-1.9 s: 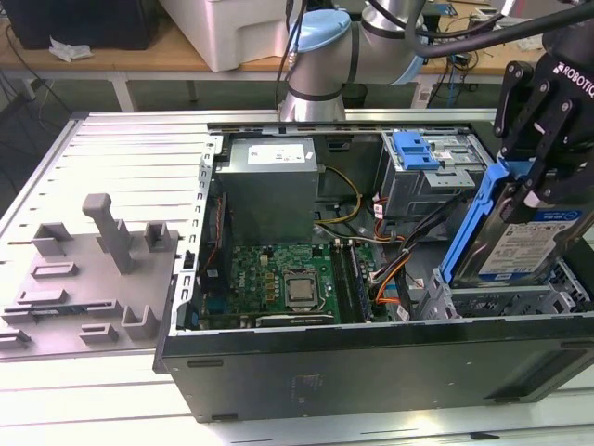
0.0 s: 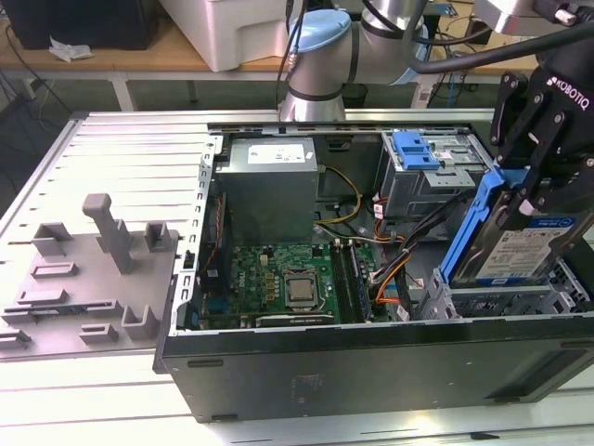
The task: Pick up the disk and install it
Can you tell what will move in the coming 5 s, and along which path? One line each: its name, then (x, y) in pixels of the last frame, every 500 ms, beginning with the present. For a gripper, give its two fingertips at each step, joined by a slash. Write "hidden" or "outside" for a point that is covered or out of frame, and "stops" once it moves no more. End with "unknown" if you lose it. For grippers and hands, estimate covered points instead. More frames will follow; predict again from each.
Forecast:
hard disk in blue caddy: (516, 234) (515, 236) (513, 238) (512, 239) (511, 241) (509, 244) (507, 247) (506, 249) (505, 251) (504, 253) (490, 278)
gripper: (496, 201)/(510, 222) (495, 202)/(509, 224) (494, 205)/(507, 227) (492, 207)/(506, 229) (491, 209)/(504, 231) (489, 213)/(502, 235) (487, 217)/(500, 238) (485, 220)/(498, 241) (484, 223)/(496, 245) stops

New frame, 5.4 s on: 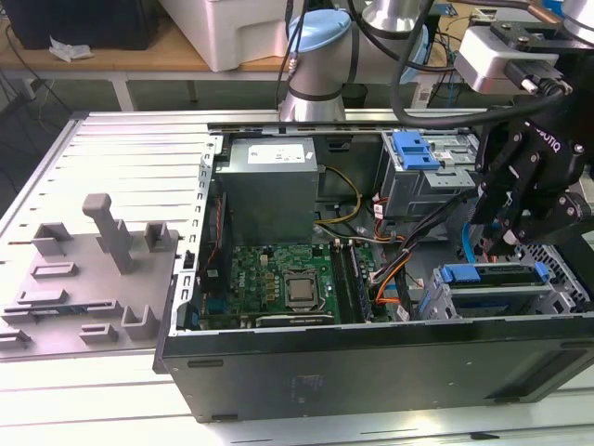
gripper: (482, 221)/(497, 249) (482, 221)/(497, 249) (482, 221)/(497, 249) (482, 222)/(497, 249) (481, 222)/(497, 249) (481, 221)/(497, 249) (501, 216)/(517, 241) (511, 215)/(524, 234) (505, 203)/(517, 219) (508, 204)/(522, 219) (511, 194)/(525, 207)

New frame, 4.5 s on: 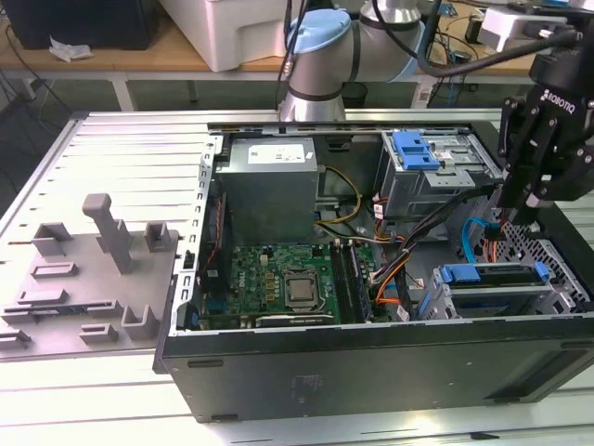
gripper: (508, 204)/(522, 219) (511, 194)/(525, 207) (511, 183)/(524, 194) (509, 182)/(520, 193) (506, 185)/(517, 195) (508, 186)/(518, 196) (513, 191)/(524, 200) (513, 191)/(524, 200) (510, 191)/(519, 200) (509, 194)/(517, 202) (512, 198)/(520, 205)

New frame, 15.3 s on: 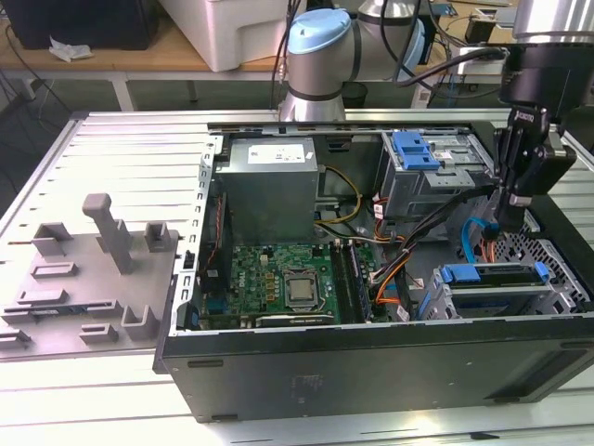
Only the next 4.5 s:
gripper: (509, 219)/(511, 221) (510, 220)/(512, 223) (509, 221)/(511, 224) (507, 222)/(510, 225) (507, 224)/(510, 227) (508, 227)/(511, 230) (509, 230)/(512, 233) (511, 231)/(514, 234) (512, 235)/(515, 238) (513, 238)/(516, 242)

